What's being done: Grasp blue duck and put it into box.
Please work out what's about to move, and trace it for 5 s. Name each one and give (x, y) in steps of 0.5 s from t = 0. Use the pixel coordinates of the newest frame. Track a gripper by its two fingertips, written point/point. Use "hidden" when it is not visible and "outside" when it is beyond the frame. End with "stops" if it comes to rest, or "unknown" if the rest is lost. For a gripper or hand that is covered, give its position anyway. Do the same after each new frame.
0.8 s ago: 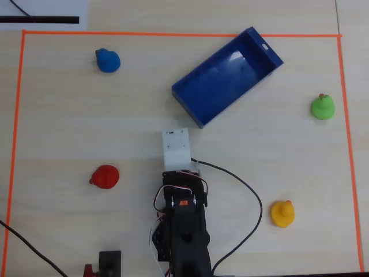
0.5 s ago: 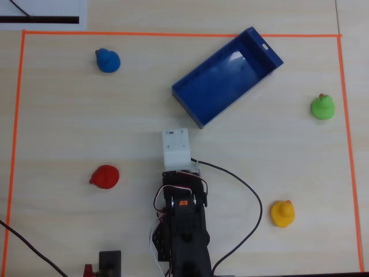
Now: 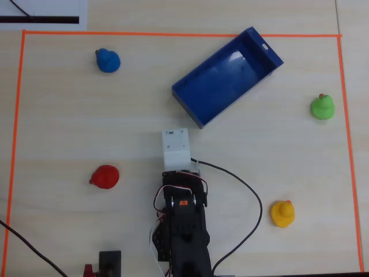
gripper: (180, 174)/(178, 174) (180, 174)/(178, 174) (180, 174)/(178, 174) (178, 173)/(178, 173) (138, 100)/(127, 105) (110, 53)/(91, 60) (107, 53)/(85, 61) (113, 52)/(91, 60) (115, 54)/(105, 58) (192, 17)/(183, 15) (249, 61)/(243, 58)

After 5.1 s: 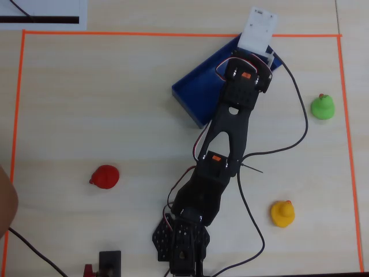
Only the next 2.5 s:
gripper: (246, 63)/(241, 61) (242, 69)/(228, 64) (241, 85)/(228, 79) (183, 162)/(183, 162) (179, 173)/(179, 173) (179, 173)/(179, 173)

